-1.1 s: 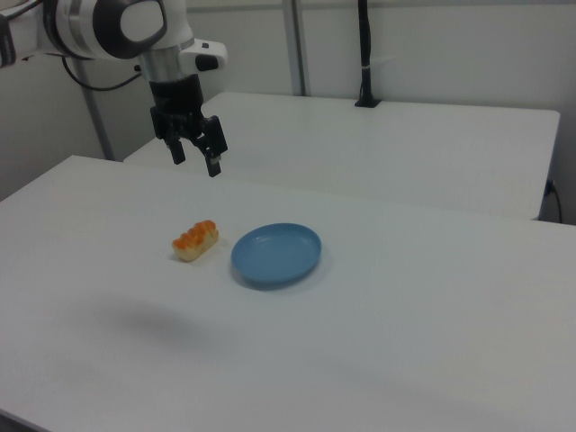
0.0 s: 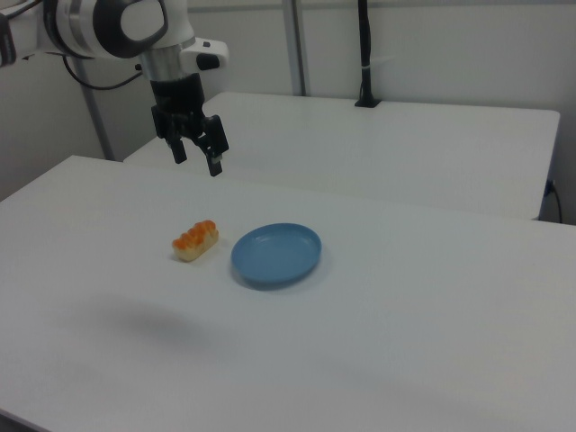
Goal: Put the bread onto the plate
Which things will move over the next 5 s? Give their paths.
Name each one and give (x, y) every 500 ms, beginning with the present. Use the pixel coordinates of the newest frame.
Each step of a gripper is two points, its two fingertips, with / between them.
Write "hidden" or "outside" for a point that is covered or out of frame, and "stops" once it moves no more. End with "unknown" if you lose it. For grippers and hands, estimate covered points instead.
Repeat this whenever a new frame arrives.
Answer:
orange-topped bread: (195, 240) (195, 240) (195, 240) (195, 240) (196, 241) (197, 241) (197, 230) (222, 222) (263, 234) (275, 241) (275, 242)
gripper: (218, 174)/(185, 163) (218, 174)/(185, 163) (216, 175)/(185, 162) (208, 202)/(178, 192) (201, 235)/(175, 226) (212, 248)/(187, 238) (206, 249)/(196, 244) (221, 227)/(212, 224) (284, 244)/(269, 240) (293, 234)/(262, 228) (250, 188)/(217, 182)

